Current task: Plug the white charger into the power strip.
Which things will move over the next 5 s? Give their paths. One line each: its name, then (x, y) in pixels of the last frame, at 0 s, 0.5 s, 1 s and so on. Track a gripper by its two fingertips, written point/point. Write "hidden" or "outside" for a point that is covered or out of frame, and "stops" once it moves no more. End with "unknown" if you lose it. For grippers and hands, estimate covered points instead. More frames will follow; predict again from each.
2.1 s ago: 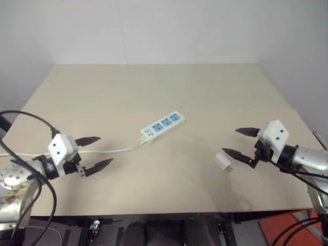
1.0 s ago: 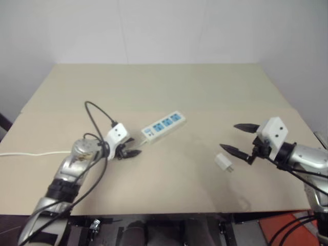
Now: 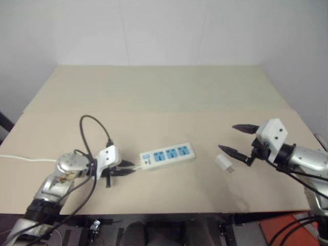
white power strip with blue sockets: (167, 156) (167, 156) (168, 158) (169, 159) (168, 162) (166, 167) stops
white charger: (223, 162) (223, 162) (223, 162) (223, 162) (223, 162) (223, 162) (223, 162) (223, 162) (223, 162) (224, 161) (212, 145)
left gripper: (135, 165)/(136, 171) (144, 148)/(149, 170) (148, 149)/(153, 169) (150, 151)/(155, 171) (150, 154)/(154, 174) (149, 157)/(150, 178) stops
right gripper: (232, 127)/(218, 146) (232, 127)/(217, 146) (234, 121)/(219, 140) (237, 115)/(222, 133) (242, 111)/(225, 124) (231, 141)/(219, 149) (224, 154)/(212, 161) (223, 157)/(209, 165) (222, 157)/(208, 164) (222, 157)/(212, 164) (207, 141)/(202, 145)

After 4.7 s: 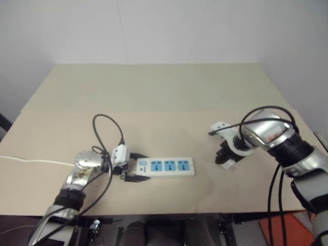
white charger: (226, 161) (202, 134) (180, 133) (164, 140) (156, 151) (154, 155) (154, 155) (156, 157) (158, 159) stops
right gripper: (222, 157)/(216, 162) (197, 130)/(193, 133) (177, 125)/(172, 131) (161, 132)/(156, 139) (151, 143)/(147, 152) (149, 148)/(146, 156) (150, 148)/(147, 157) (151, 150)/(148, 158) (153, 153)/(151, 162) (153, 154)/(150, 163) (154, 154)/(151, 171)

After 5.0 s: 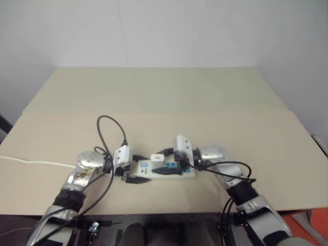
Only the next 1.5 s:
left gripper: (150, 159)/(152, 180) (147, 159)/(148, 182) (143, 156)/(142, 181) (122, 153)/(124, 178)
right gripper: (154, 154)/(151, 171) (153, 153)/(152, 174) (176, 148)/(174, 170) (207, 144)/(204, 167)

